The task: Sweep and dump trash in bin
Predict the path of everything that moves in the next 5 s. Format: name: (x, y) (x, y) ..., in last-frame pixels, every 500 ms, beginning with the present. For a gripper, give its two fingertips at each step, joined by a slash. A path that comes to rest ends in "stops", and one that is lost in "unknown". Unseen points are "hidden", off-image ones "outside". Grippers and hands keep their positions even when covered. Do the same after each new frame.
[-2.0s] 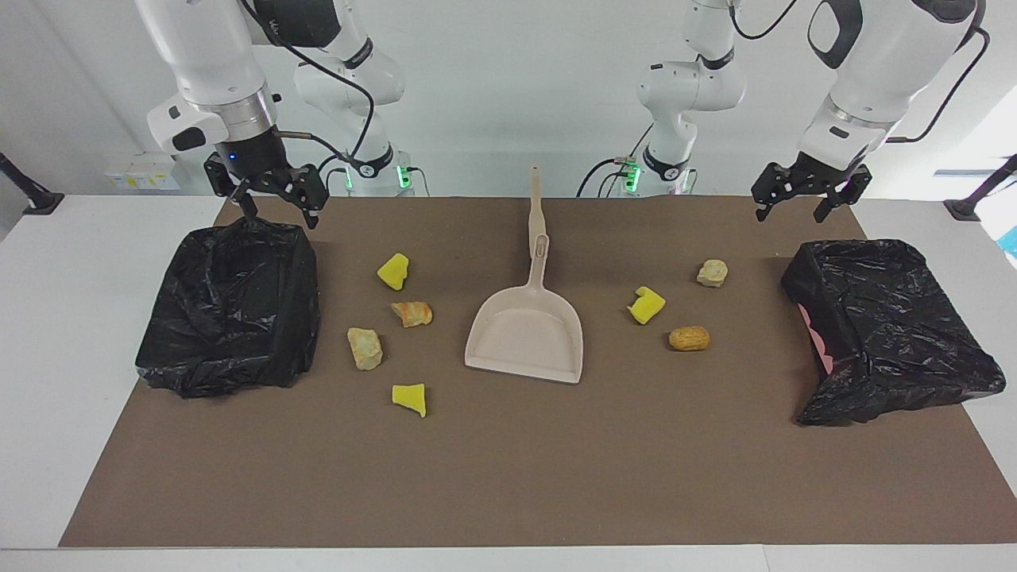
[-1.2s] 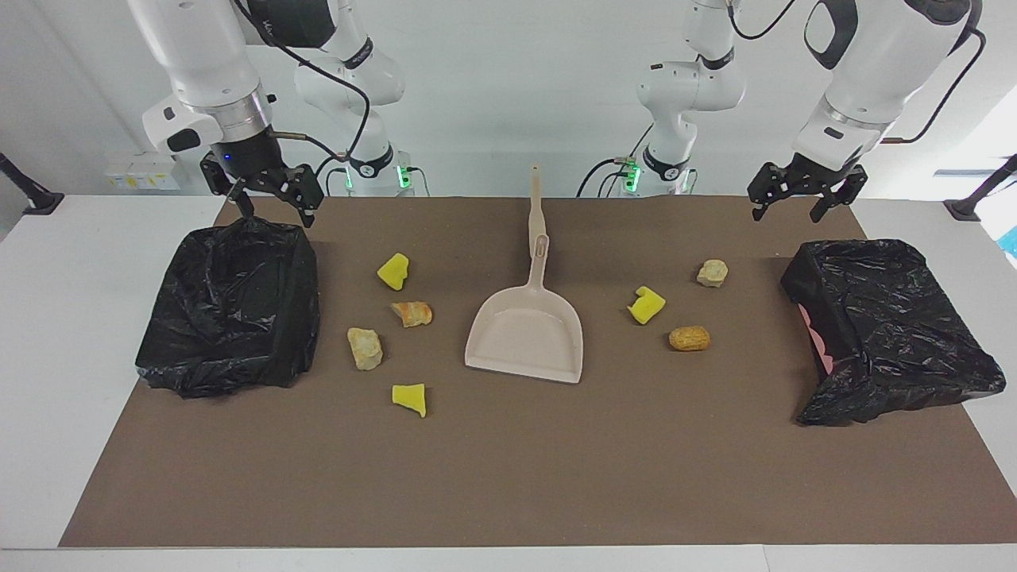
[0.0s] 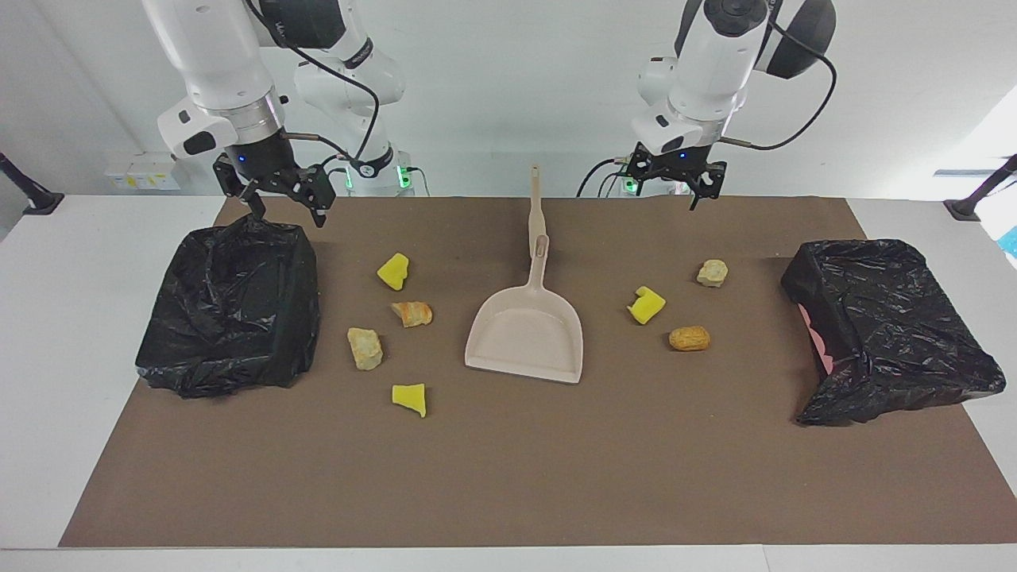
beige brush with black bristles: (536, 219) (536, 219) (536, 219) hidden hidden hidden hidden (545, 221) (571, 230) (622, 247) (685, 267)
robot's left gripper: (639, 193)/(688, 206) (590, 185)/(634, 197) (553, 187)/(591, 198) (530, 190)/(565, 200) (524, 193)/(559, 202) (523, 193)/(556, 201) (525, 194)/(549, 199) (534, 196)/(543, 198) (563, 197)/(574, 197) (604, 207)/(615, 205) (664, 227)/(675, 225)
robot's right gripper: (264, 215)/(320, 223) (360, 235)/(413, 243) (444, 262)/(492, 270) (497, 263)/(541, 267) (517, 270)/(555, 273) (520, 270)/(553, 272) (533, 269)/(547, 271) (525, 281)/(539, 279) (474, 290)/(486, 283) (454, 301)/(462, 289) (460, 300)/(464, 288)

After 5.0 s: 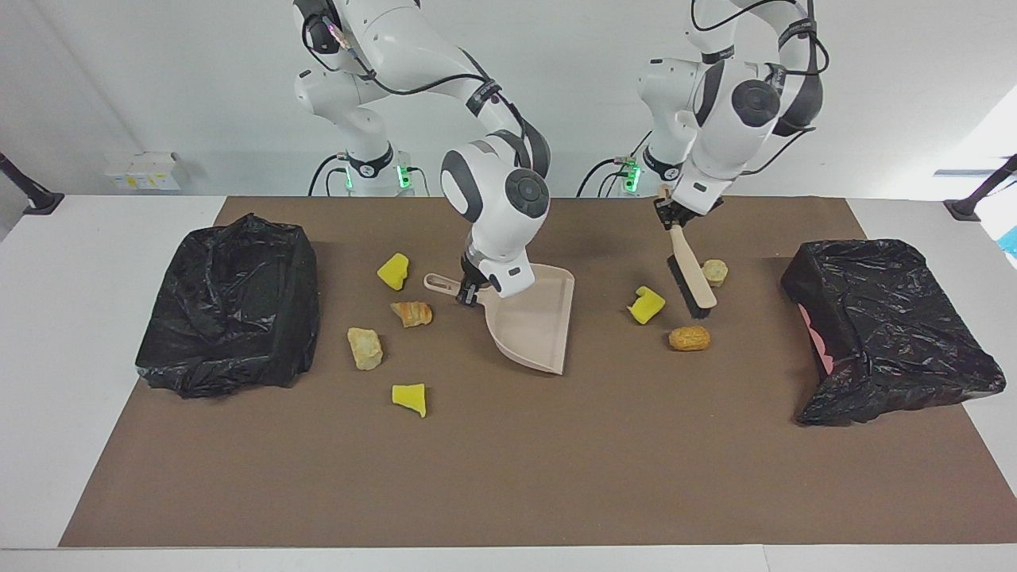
beige brush with black bristles: (686, 267) (731, 262) (736, 260) (712, 272) (671, 291) (684, 295) (655, 307) (588, 286) (592, 283) (626, 282) (657, 272)
notched yellow sponge piece: (645, 305) (645, 305) (645, 305) (642, 307) (636, 310) (615, 319) (615, 319) (561, 297) (553, 292) stops
small pale beige lump: (712, 273) (712, 273) (713, 272) (689, 275) (650, 289) (642, 295) (639, 292) (629, 284) stops
golden brown oval nugget: (688, 338) (688, 338) (688, 338) (680, 341) (666, 345) (663, 346) (644, 345) (575, 331) (535, 311) stops
robot's left gripper: (665, 227)/(676, 225) (713, 226)/(724, 224) (724, 218)/(734, 215) (693, 250)/(703, 247) (647, 262)/(657, 260) (665, 260)/(676, 258) (638, 273)/(649, 272) (580, 251)/(591, 253) (581, 250)/(592, 252) (619, 245)/(629, 247) (644, 238)/(654, 238)

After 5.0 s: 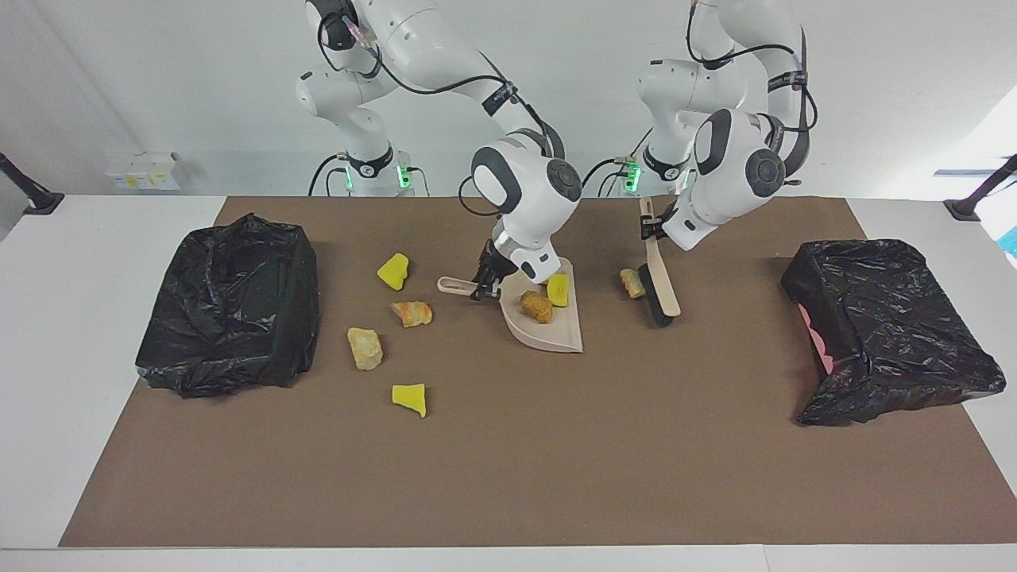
beige dustpan: (534, 304) (534, 304) (534, 304) (534, 304) (532, 306) (524, 312) (496, 316) (440, 299) (374, 266) (289, 245) (226, 239)
beige brush with black bristles: (658, 272) (627, 273) (581, 271) (591, 274) (611, 277) (625, 279) (584, 262) (555, 246) stops
notched yellow sponge piece: (558, 289) (557, 289) (551, 290) (539, 296) (535, 303) (527, 311) (498, 315) (445, 297) (376, 266) (290, 244) (227, 238)
small pale beige lump: (631, 283) (618, 280) (566, 282) (557, 284) (552, 287) (546, 295) (520, 296) (469, 277) (401, 248) (316, 228) (257, 223)
golden brown oval nugget: (537, 307) (537, 307) (536, 308) (526, 313) (517, 315) (508, 323) (479, 330) (424, 316) (351, 282) (264, 260) (198, 252)
robot's left gripper: (644, 238)/(654, 238) (610, 241)/(620, 242) (558, 236)/(567, 237) (572, 237)/(580, 237) (594, 243)/(601, 243) (614, 244)/(623, 245) (577, 227)/(587, 228) (544, 214)/(555, 214) (545, 217)/(559, 217) (543, 224)/(580, 223) (555, 244)/(594, 242)
robot's right gripper: (475, 299)/(476, 287) (474, 299)/(475, 287) (474, 299)/(475, 287) (474, 299)/(475, 287) (474, 299)/(475, 287) (463, 305)/(465, 293) (431, 314)/(434, 302) (370, 300)/(373, 287) (298, 264)/(303, 251) (215, 239)/(222, 227) (137, 226)/(146, 214)

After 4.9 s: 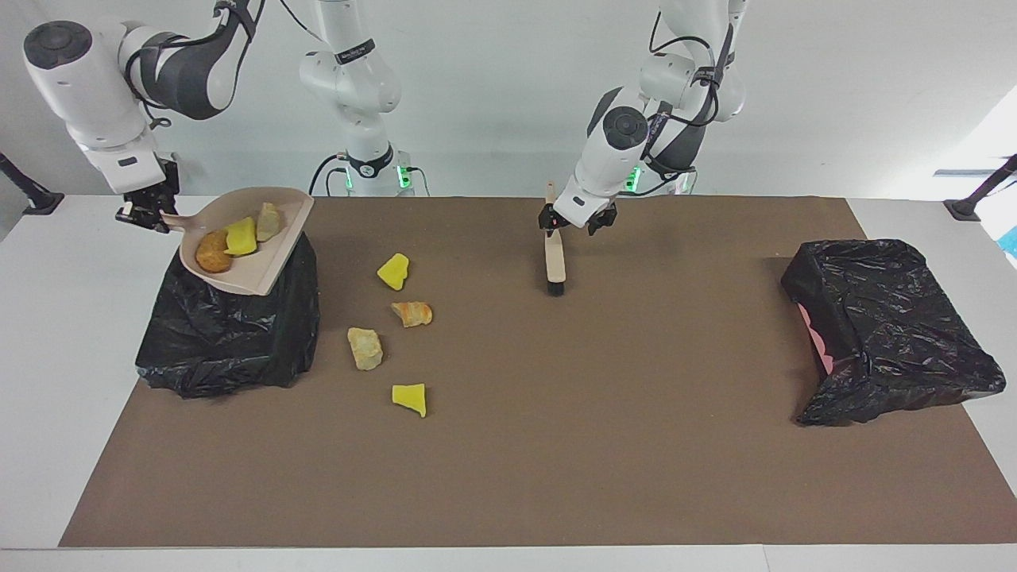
beige dustpan: (240, 237) (197, 243) (197, 246) (197, 250) (194, 251) (184, 241) (198, 250) (256, 291) (355, 350) (453, 357) (522, 362)
notched yellow sponge piece: (240, 237) (200, 240) (212, 242) (234, 249) (260, 258) (247, 264) (235, 273) hidden (232, 273) stops
small pale beige lump: (269, 221) (233, 228) (241, 232) (257, 239) (274, 247) (267, 250) (262, 254) hidden (262, 254) stops
golden brown oval nugget: (213, 251) (168, 253) (184, 253) (220, 263) (268, 283) (264, 284) (262, 284) hidden (262, 284) stops
robot's left gripper: (550, 236)/(588, 234) (595, 263)/(636, 262) (666, 268)/(710, 272) (747, 265)/(795, 270) (773, 264)/(820, 265) (773, 243)/(822, 244) (769, 238)/(817, 238) (770, 212)/(820, 213) stops
robot's right gripper: (161, 230)/(170, 217) (111, 221)/(121, 209) (120, 213)/(129, 202) (124, 210)/(134, 199) (121, 208)/(130, 197) (98, 189)/(109, 178) (113, 196)/(126, 186) (199, 235)/(216, 229) (337, 286)/(354, 283) (460, 298)/(476, 298) (523, 296)/(537, 297)

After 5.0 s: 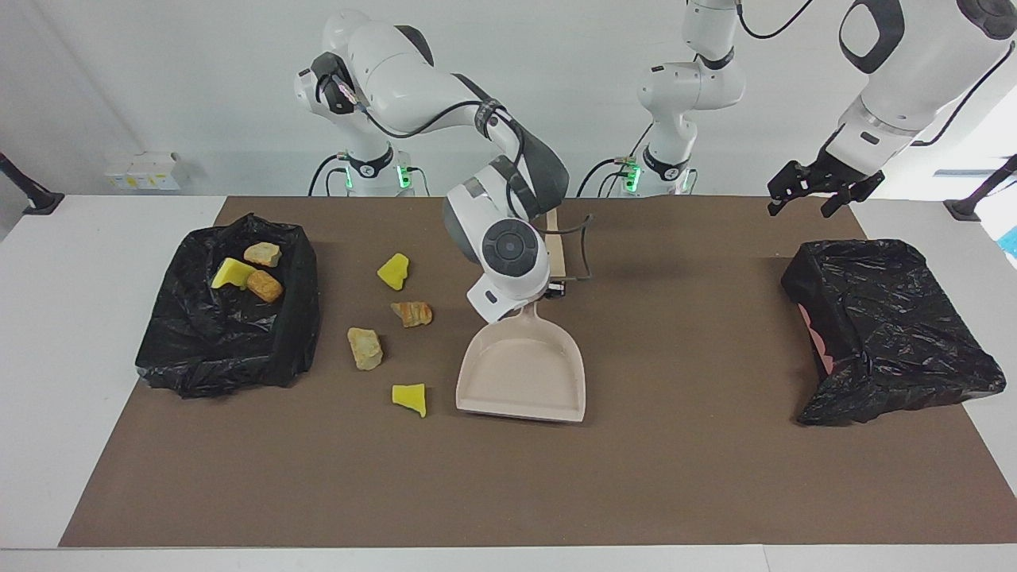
beige dustpan: (523, 362) (557, 355) (562, 359) stops
beige brush with black bristles: (555, 246) hidden hidden hidden (555, 246) (555, 246) (555, 246) (555, 246) (555, 246) (548, 239) (516, 227)
robot's left gripper: (774, 212)/(824, 213) (774, 212)/(824, 213) (774, 212)/(824, 213) (774, 212)/(824, 213) (774, 212)/(824, 213) (774, 212)/(824, 213) (752, 215)/(803, 218) (673, 260)/(723, 262) (588, 303)/(634, 307) (552, 297)/(594, 302) (552, 292)/(586, 295)
robot's right gripper: (523, 296)/(538, 297) (551, 293)/(565, 293) (555, 297)/(569, 297) (554, 298)/(570, 298) (554, 288)/(582, 287) (560, 223)/(587, 220) (545, 197)/(571, 195) (537, 193)/(560, 191) (544, 194)/(556, 193) (545, 193)/(555, 193) (520, 171)/(531, 172)

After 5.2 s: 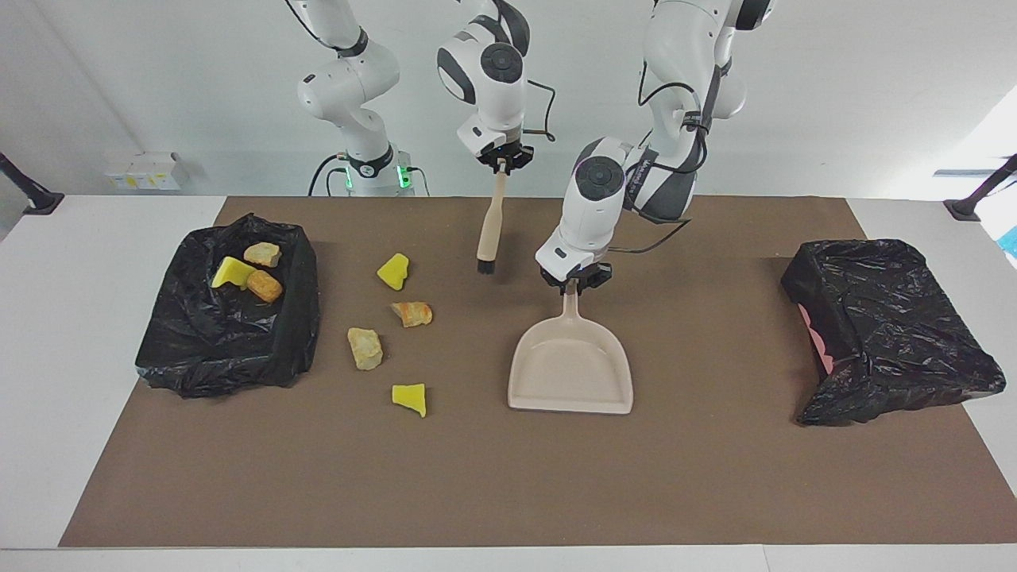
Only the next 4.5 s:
beige dustpan: (570, 357) (569, 356) (559, 348) (542, 326) (522, 301) (509, 295) (511, 303) (514, 311) stops
beige brush with black bristles: (491, 222) (417, 238) (365, 244) (372, 247) (405, 261) (448, 279) (474, 260) (437, 270) (370, 300) (335, 322)
yellow sponge wedge: (392, 272) (392, 272) (392, 272) (400, 274) (418, 281) (464, 301) (519, 299) (523, 305) stops
orange striped pastry piece: (412, 313) (412, 313) (412, 313) (412, 313) (418, 316) (462, 333) (496, 332) (503, 341) (504, 344) (514, 350)
robot's left gripper: (561, 292)/(578, 293) (570, 289)/(584, 291) (594, 285)/(607, 292) (601, 284)/(609, 294) (583, 273)/(587, 285) (573, 271)/(577, 283) stops
robot's right gripper: (499, 171)/(510, 172) (433, 180)/(444, 184) (381, 192)/(392, 196) (396, 185)/(406, 189) (422, 206)/(433, 209) (460, 221)/(471, 223) (456, 197)/(468, 194) (425, 211)/(436, 208) (367, 234)/(380, 234) (337, 260)/(350, 261)

